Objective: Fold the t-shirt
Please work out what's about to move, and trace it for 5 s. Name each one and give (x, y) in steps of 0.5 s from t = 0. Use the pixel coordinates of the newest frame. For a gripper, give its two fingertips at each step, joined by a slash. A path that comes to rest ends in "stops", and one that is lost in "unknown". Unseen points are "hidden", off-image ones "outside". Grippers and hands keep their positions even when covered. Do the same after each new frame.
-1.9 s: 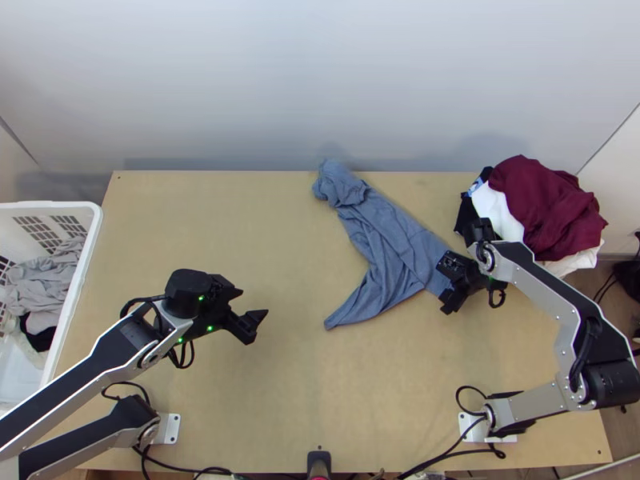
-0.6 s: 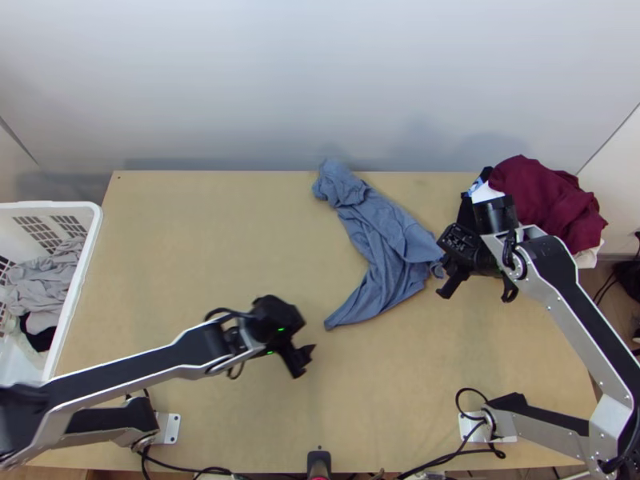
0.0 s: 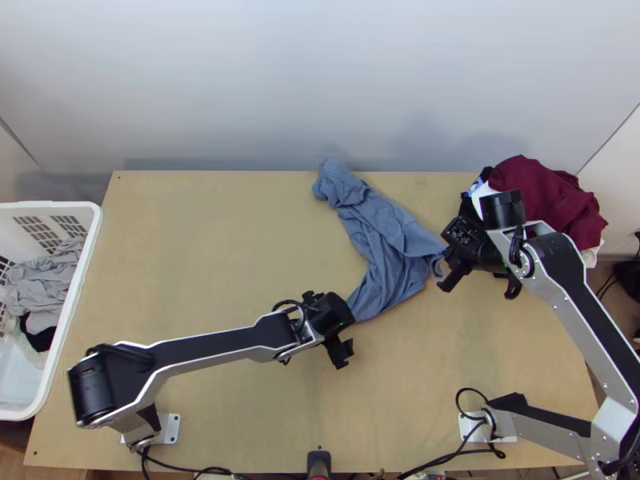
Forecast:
blue t-shirt: (383, 245) (384, 244) (382, 242) (352, 246) (319, 238) (294, 224) (303, 183) (312, 143) (322, 116) (338, 76) (348, 136)
robot's left gripper: (337, 310)/(352, 341) (332, 307)/(342, 328) (331, 320)/(331, 320) (244, 273)/(244, 273) (166, 267)/(166, 267) (127, 207)/(127, 207) (76, 146)/(76, 146) (64, 104)/(64, 104) (110, 51)/(110, 51) (118, 16)/(118, 16) (107, 94)/(107, 94)
robot's right gripper: (444, 252)/(444, 251) (448, 243)/(448, 243) (453, 238)/(453, 238) (457, 228)/(458, 228) (462, 220)/(462, 219) (472, 164)/(473, 164) (529, 34)/(529, 34) outside outside outside (615, 29)/(616, 29)

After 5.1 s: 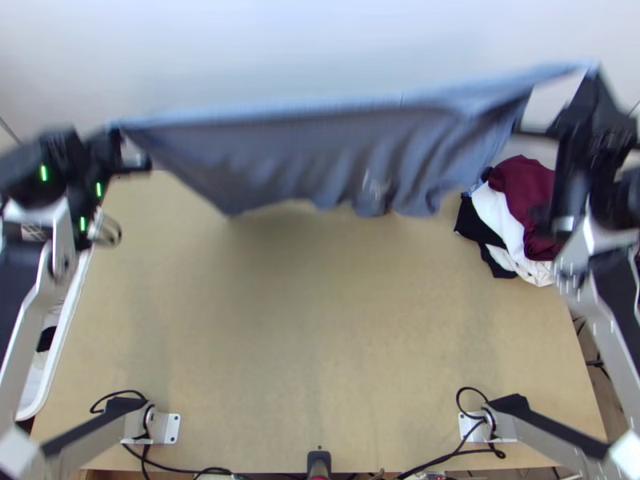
blue t-shirt: (350, 148) (340, 243) (346, 269) (350, 280) (336, 292) (323, 305) (318, 290) (324, 245) (326, 245) (327, 252) (328, 260)
robot's left gripper: (113, 128)/(113, 128) (138, 244)/(138, 244) (138, 294)/(138, 294) (37, 295)/(37, 295) outside (114, 223)/(114, 223) (182, 193)/(182, 193) (189, 154)/(189, 154) (186, 185)/(186, 185) (182, 226)/(182, 226) (182, 240)/(207, 244)
robot's right gripper: (596, 66)/(597, 66) (549, 201)/(550, 201) (569, 243)/(570, 243) outside outside (540, 182)/(541, 182) (467, 163)/(467, 163) (467, 117)/(467, 117) (457, 150)/(458, 150) (457, 224)/(457, 224) (433, 267)/(458, 261)

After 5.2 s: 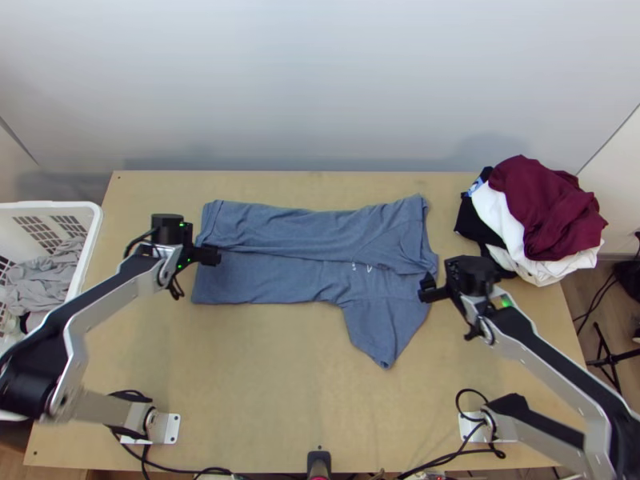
blue t-shirt: (328, 263) (328, 263) (328, 263) (328, 263) (328, 263) (328, 263) (328, 263) (328, 263) (324, 254) (322, 242) (324, 235)
robot's left gripper: (179, 243)/(210, 248) (176, 286)/(207, 299) (180, 308)/(208, 324) (184, 296)/(213, 308) (193, 298)/(219, 307) (211, 297)/(211, 297) (211, 288)/(211, 288) (207, 286)/(207, 286) (197, 273)/(197, 273) (191, 235)/(191, 235) (195, 203)/(195, 203)
robot's right gripper: (428, 272)/(463, 262) (421, 327)/(454, 305) (404, 367)/(425, 331) (396, 377)/(412, 339) (394, 377)/(409, 338) (392, 373)/(407, 335) (378, 378)/(386, 340) (390, 364)/(391, 348) (387, 296)/(387, 296) (409, 227)/(409, 227) (420, 196)/(420, 195)

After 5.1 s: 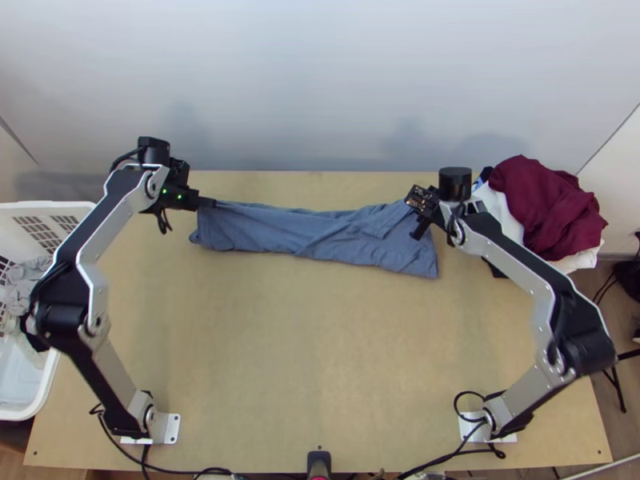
blue t-shirt: (324, 234) (324, 231) (324, 229) (324, 229) (324, 229) (330, 229) (341, 226) (353, 225) (369, 226) (380, 228) (381, 229)
robot's left gripper: (196, 202)/(196, 202) (198, 204)/(198, 204) (184, 213)/(202, 215) (173, 205)/(202, 205) (189, 230)/(214, 224) (234, 230)/(250, 221) (261, 198)/(262, 198) (298, 188)/(299, 188) (356, 207)/(356, 207) (402, 221)/(412, 224) (397, 192)/(425, 201)
robot's right gripper: (422, 193)/(422, 193) (425, 189)/(425, 189) (425, 204)/(432, 192) (427, 186)/(450, 155) (460, 184)/(495, 149) (483, 194)/(524, 159) (485, 213)/(528, 180) (487, 239)/(531, 210) (493, 259)/(539, 236) (493, 273)/(540, 253) (491, 286)/(536, 268)

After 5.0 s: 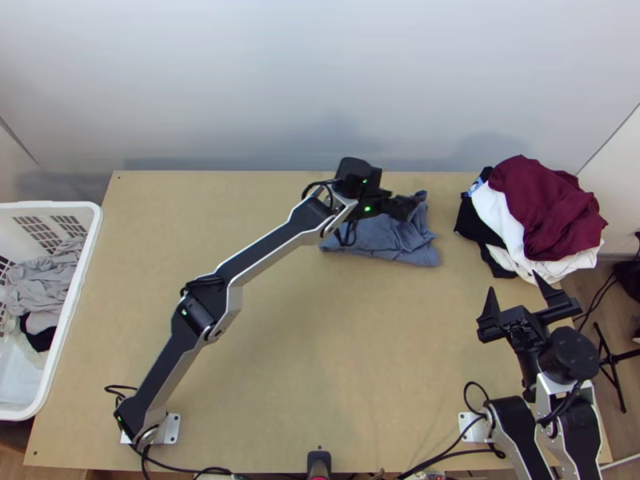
blue t-shirt: (381, 229) (381, 229) (381, 229) (381, 229) (381, 229) (381, 229) (383, 213) (428, 168) (500, 106) (602, 96) (581, 148)
robot's left gripper: (394, 192)/(422, 201) (342, 204)/(368, 217) (290, 204)/(317, 219) (248, 204)/(279, 218) (228, 217)/(261, 229) (218, 227)/(252, 239) (198, 238)/(232, 249) (180, 242)/(214, 254) (176, 246)/(210, 259) (178, 249)/(212, 261) (179, 258)/(213, 270)
robot's right gripper: (491, 286)/(536, 268) (475, 266)/(520, 252) (429, 263)/(461, 259) (416, 253)/(444, 254) (403, 246)/(429, 247) (399, 247)/(400, 247) (407, 204)/(409, 204) (435, 133)/(436, 133) (529, 53)/(531, 53) outside (635, 108)/(637, 109)

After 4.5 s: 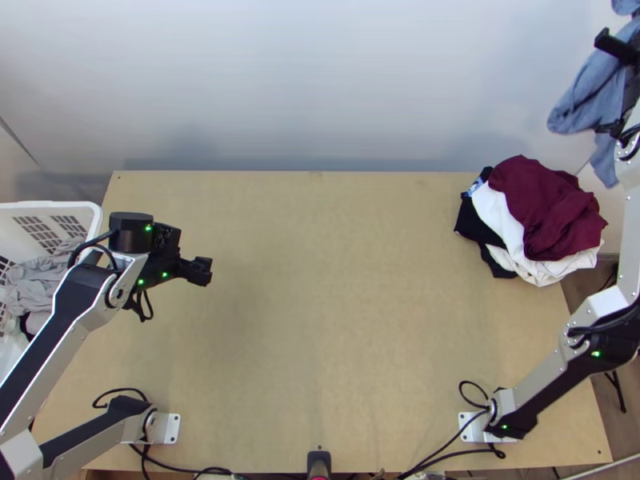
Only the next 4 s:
blue t-shirt: (602, 96) (581, 148) (567, 177) (566, 189) stops
robot's left gripper: (178, 249)/(212, 261) (179, 258)/(213, 270) (181, 260)/(214, 273) (180, 264)/(214, 277) (179, 265)/(212, 278) (163, 268)/(199, 278) (133, 273)/(172, 277) (121, 280)/(162, 281) (129, 288)/(167, 288)
robot's right gripper: outside (635, 108)/(637, 109) (595, 198)/(596, 199) (575, 229)/(578, 230) (556, 219)/(601, 232) (513, 260)/(560, 262) (482, 280)/(526, 277) (473, 279)/(515, 275) (461, 289)/(501, 284)

